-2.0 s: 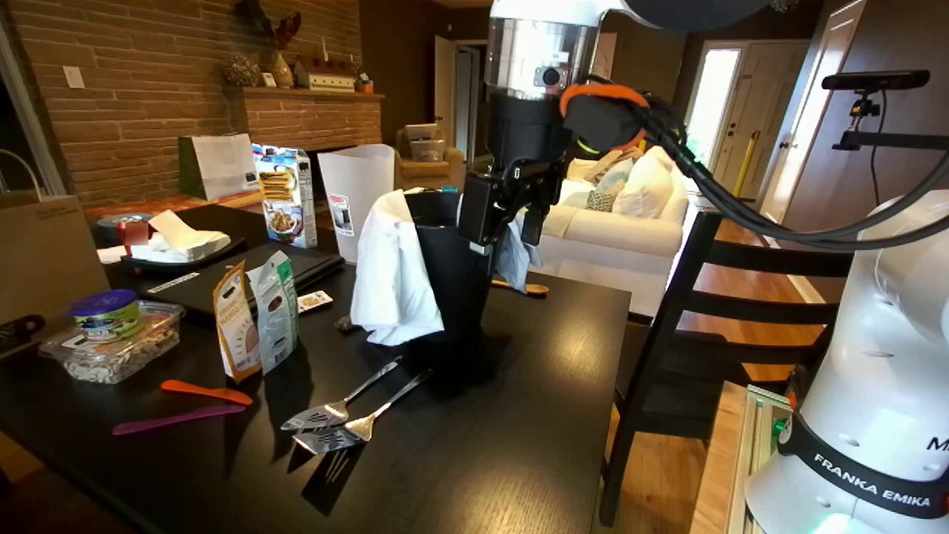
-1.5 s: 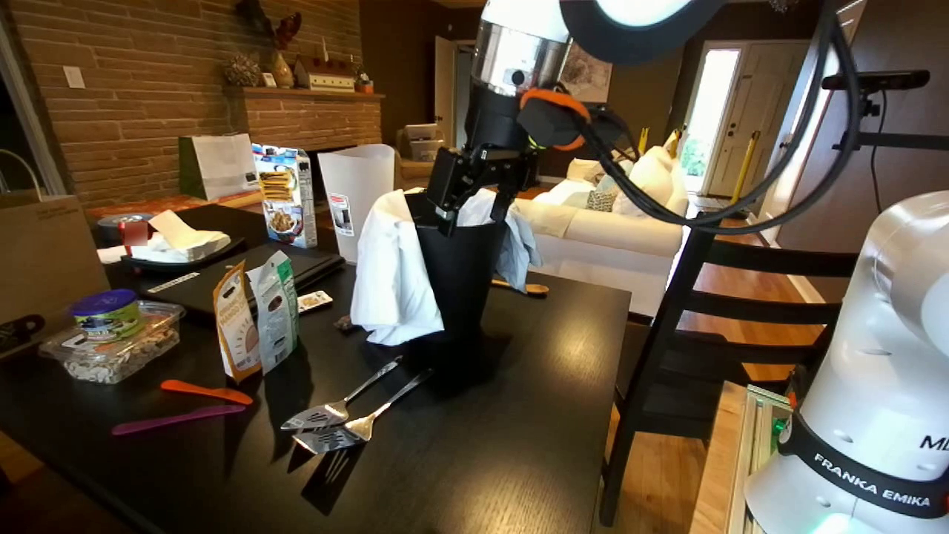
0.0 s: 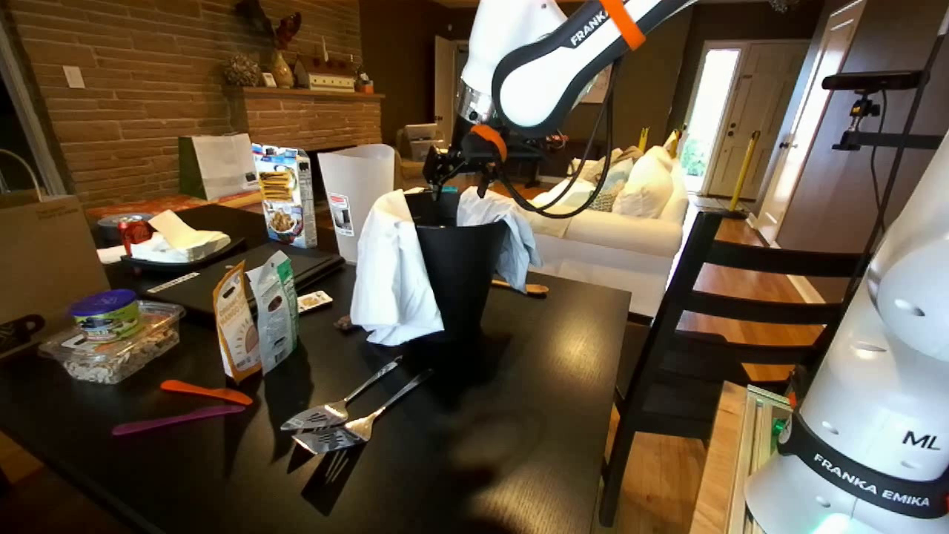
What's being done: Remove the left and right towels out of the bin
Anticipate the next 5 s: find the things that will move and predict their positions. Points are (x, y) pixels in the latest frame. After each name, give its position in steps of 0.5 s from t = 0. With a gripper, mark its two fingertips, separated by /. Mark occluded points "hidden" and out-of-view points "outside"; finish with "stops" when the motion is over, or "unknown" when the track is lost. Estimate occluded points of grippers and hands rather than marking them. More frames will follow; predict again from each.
gripper: (478, 195)/(437, 198) (462, 224)/(422, 220) (453, 226)/(414, 219) (445, 233)/(408, 222) (434, 236)/(402, 224) (419, 235)/(407, 230) (409, 223)/(409, 223) (407, 211)/(403, 209) (427, 224)/(406, 216) (424, 231)/(393, 218) (413, 232)/(397, 225)

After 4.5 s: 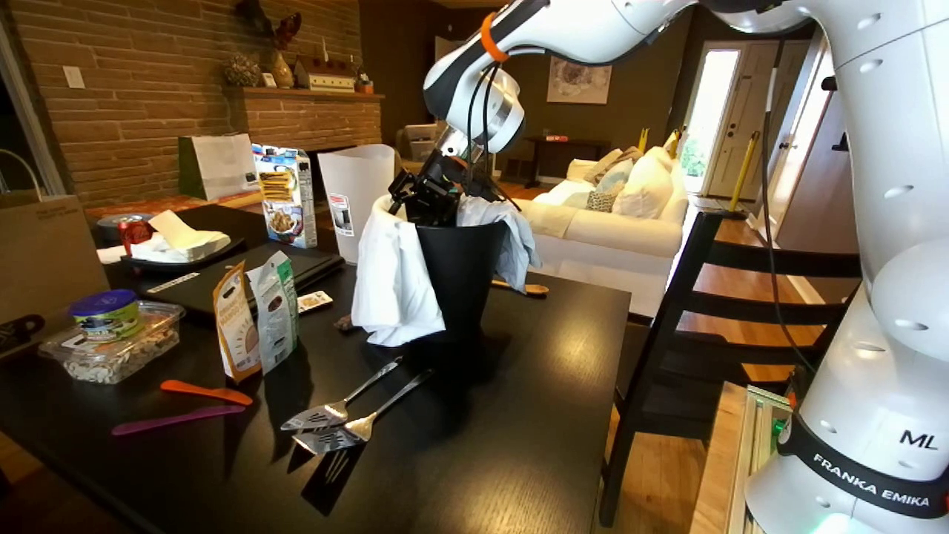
white towel: (394, 273) (394, 273) (394, 273) (394, 273) (393, 273) (393, 272) (391, 265) (390, 257) (390, 248) (415, 238) (434, 255)
gripper: (424, 231)/(393, 218) (413, 232)/(397, 225) (404, 228)/(403, 228) (404, 228)/(404, 228) (405, 223)/(404, 222) (398, 211)/(398, 211) (389, 171)/(388, 170) (393, 175)/(392, 174) (392, 156)/(391, 155) (409, 128)/(408, 128) (430, 130)/(429, 129)

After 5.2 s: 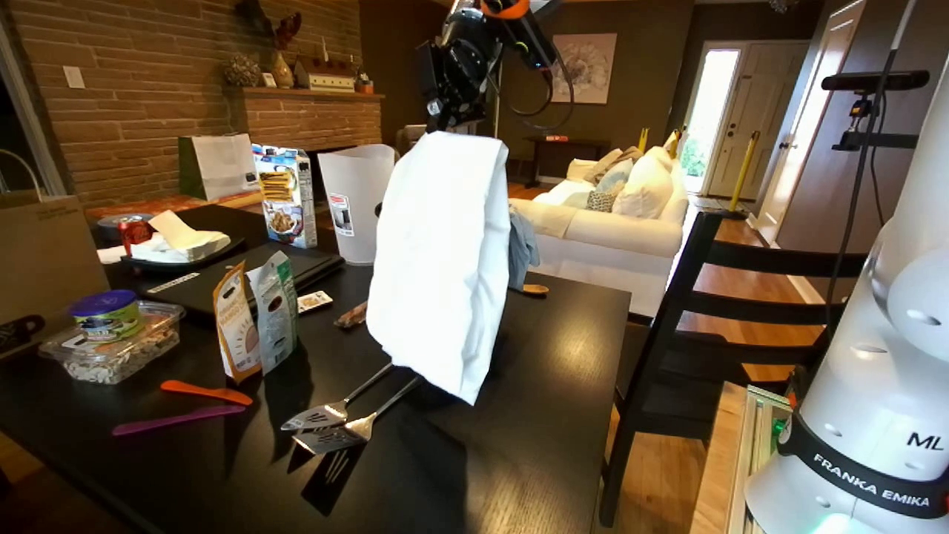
white towel: (440, 264) (469, 285) (491, 292) (508, 306) (515, 350) (516, 392) (519, 403) (522, 415) (523, 427) (523, 436) (523, 436)
gripper: (438, 137)/(437, 136) (458, 132)/(457, 131) (488, 142)/(487, 141) (510, 149)/(509, 148) (523, 180)/(522, 179) (510, 285)/(509, 284) (490, 317)/(489, 317) (479, 310)/(470, 308) (480, 268)/(454, 266) (480, 211)/(444, 211) (486, 180)/(450, 188)

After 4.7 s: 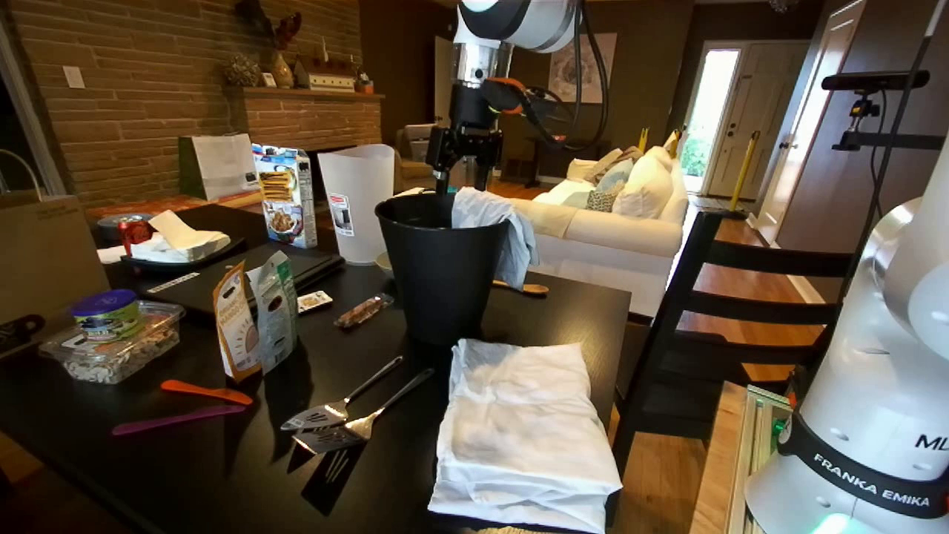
gripper: (480, 190)/(444, 194) (490, 180)/(455, 189) (482, 196)/(453, 205) (477, 201)/(458, 212) (485, 206)/(475, 219) (493, 205)/(489, 220) (493, 216)/(493, 225) (493, 222)/(493, 222) (494, 215)/(494, 215) (494, 205)/(494, 205) (497, 193)/(497, 194)

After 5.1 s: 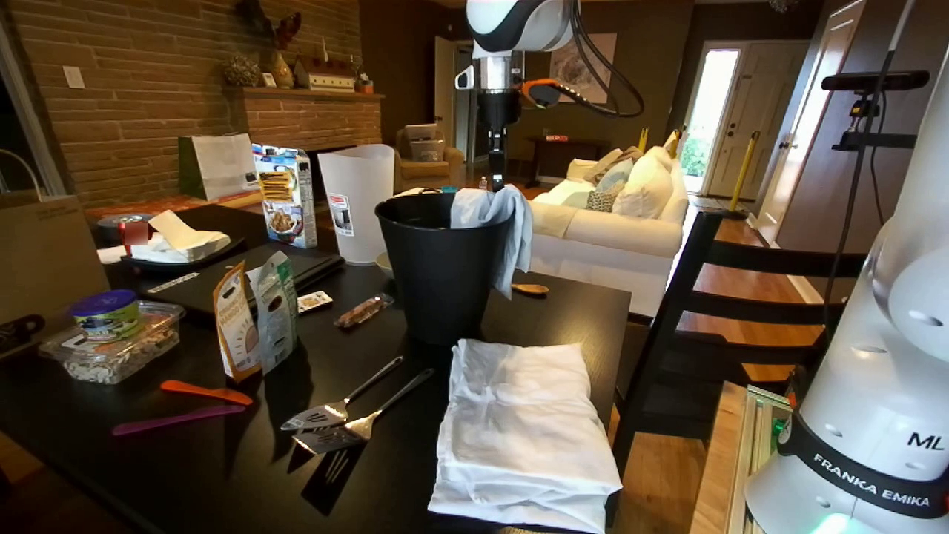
light blue towel: (498, 230) (501, 230) (501, 232) (501, 233) (501, 233) (501, 233) (499, 230) (497, 225) (500, 206) (506, 194) (505, 180)
gripper: (500, 192)/(500, 192) (509, 190)/(509, 190) (518, 198)/(518, 200) (516, 191)/(514, 197) (513, 197)/(512, 205) (513, 208)/(513, 215) (510, 211)/(510, 213) (505, 201)/(505, 202) (508, 156)/(508, 156) (515, 138)/(515, 139) (513, 119)/(512, 119)

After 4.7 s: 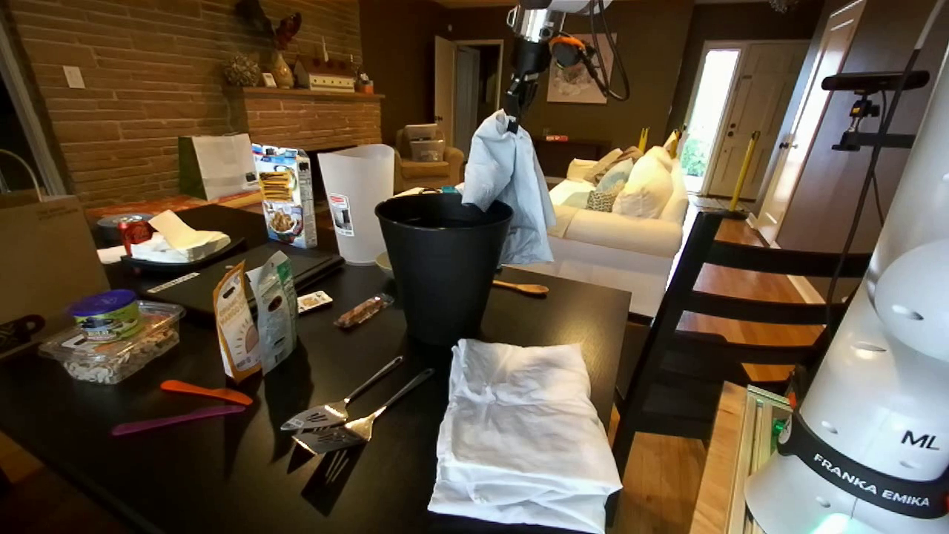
light blue towel: (509, 188) (502, 173) (500, 170) (520, 196) (545, 221) (560, 258) (566, 290) (569, 305) (571, 311) stops
gripper: (514, 131)/(514, 131) (513, 107)/(511, 107) (519, 114)/(518, 114) (538, 139)/(537, 140) (561, 164)/(559, 166) (570, 208)/(568, 209) (566, 251)/(564, 252) (562, 276)/(560, 277) (562, 264)/(545, 271) (560, 237)/(533, 247) (550, 203)/(523, 211)

